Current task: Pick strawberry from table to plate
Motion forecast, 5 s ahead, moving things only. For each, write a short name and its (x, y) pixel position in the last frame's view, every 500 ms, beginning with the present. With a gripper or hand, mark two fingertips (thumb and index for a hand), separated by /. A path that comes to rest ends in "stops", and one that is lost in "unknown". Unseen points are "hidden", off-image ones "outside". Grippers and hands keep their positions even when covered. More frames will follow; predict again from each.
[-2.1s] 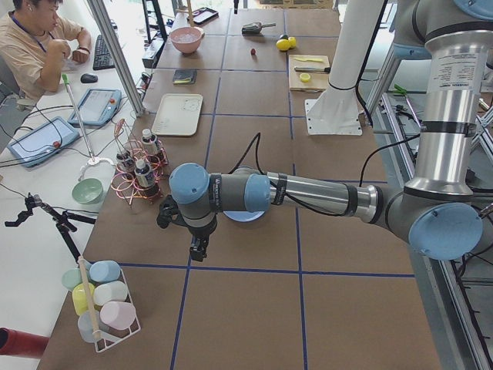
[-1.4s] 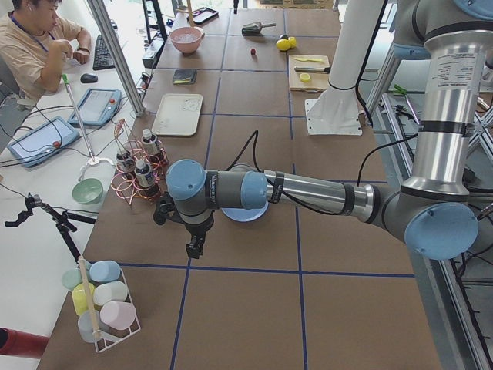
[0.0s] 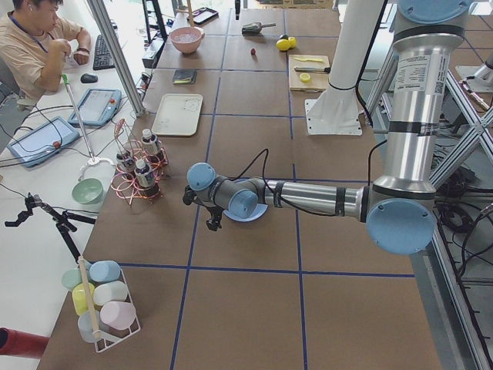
blue plate: (243, 203) (243, 203) (243, 203) (243, 203) (243, 202) (243, 202) (244, 166) (245, 129) (246, 108) stops
robot's left gripper: (218, 226)/(228, 205) (226, 228)/(234, 208) (229, 228)/(236, 212) (231, 227)/(237, 214) (232, 226)/(237, 214) (235, 220)/(236, 218) (232, 190)/(232, 189) (233, 143)/(233, 142) (246, 124)/(246, 123) stops

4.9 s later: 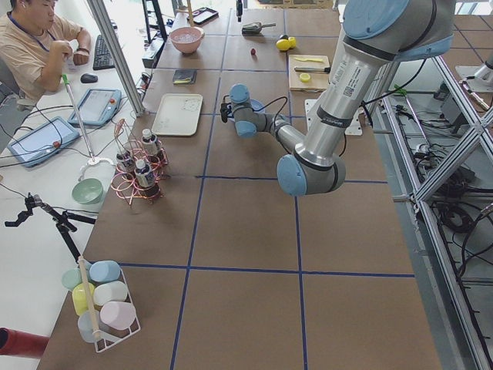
red strawberry: (253, 52) (253, 52) (253, 52) (253, 52) (253, 52) (253, 52) (253, 52) (253, 52) (253, 52) (251, 50) (248, 64)
robot's left gripper: (247, 127)/(247, 126) (249, 127)/(248, 126) (249, 127)/(249, 121) (248, 127)/(248, 116) stops
robot's right gripper: (240, 26)/(239, 21) (241, 28)/(239, 23) (246, 33)/(245, 28) (252, 45)/(251, 39) (254, 53)/(253, 47) (252, 58)/(252, 52) (251, 59)/(251, 55) (252, 58)/(252, 54) (252, 58)/(252, 55) (251, 57)/(251, 55) (243, 61)/(244, 59)

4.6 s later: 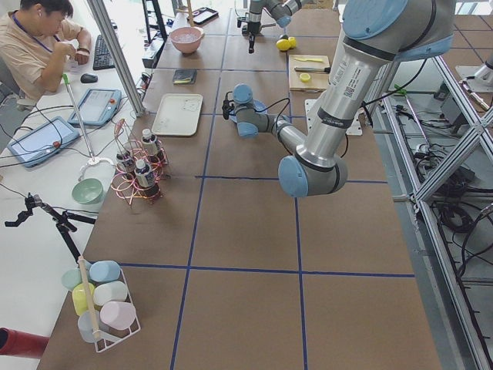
red strawberry: (251, 50) (247, 68) (245, 85) (245, 101) (247, 107) (248, 111) stops
robot's left gripper: (248, 128)/(248, 116) (244, 128)/(244, 116) (232, 133)/(234, 121) (227, 145)/(231, 134) (226, 155)/(231, 143) (226, 155)/(231, 144) (226, 155)/(231, 144) (226, 155)/(231, 144) (226, 155)/(231, 143) (226, 155)/(231, 143) (226, 165)/(232, 153)
robot's right gripper: (250, 57)/(250, 55) (242, 66)/(243, 64) (245, 91)/(247, 89) (243, 107)/(245, 104) (246, 114)/(248, 111) (245, 115)/(247, 112) (245, 116)/(247, 113) (246, 117)/(248, 113) (246, 117)/(248, 114) (243, 117)/(249, 109) (241, 95)/(247, 88)

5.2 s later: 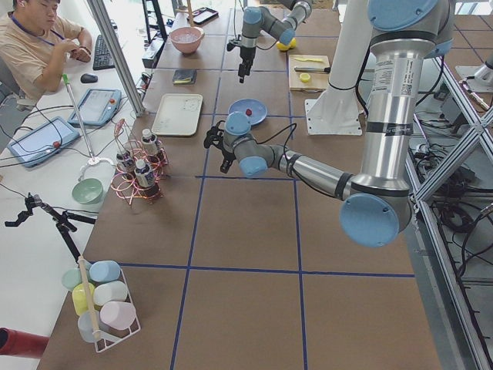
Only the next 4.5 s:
hand on the left: (74, 44)/(79, 49) (73, 45)/(77, 50) (67, 41)/(69, 44) (57, 32)/(56, 32) (48, 24)/(43, 21) (40, 21)/(34, 15) (35, 21)/(27, 14) (29, 22)/(21, 13) stops
robot's left gripper: (224, 175)/(231, 163) (212, 211)/(221, 199) (203, 245)/(216, 228) (215, 255)/(227, 229) (225, 257)/(234, 230) (225, 257)/(234, 230) (220, 251)/(230, 225) (214, 251)/(225, 225) (217, 256)/(227, 230) (218, 262)/(227, 235)
robot's right gripper: (242, 80)/(247, 74) (243, 45)/(244, 38) (249, 19)/(248, 13) (256, 15)/(255, 9) (256, 15)/(255, 10) (256, 15)/(255, 10) (256, 15)/(255, 10) (256, 16)/(255, 10) (257, 17)/(257, 12) (254, 13)/(254, 7)

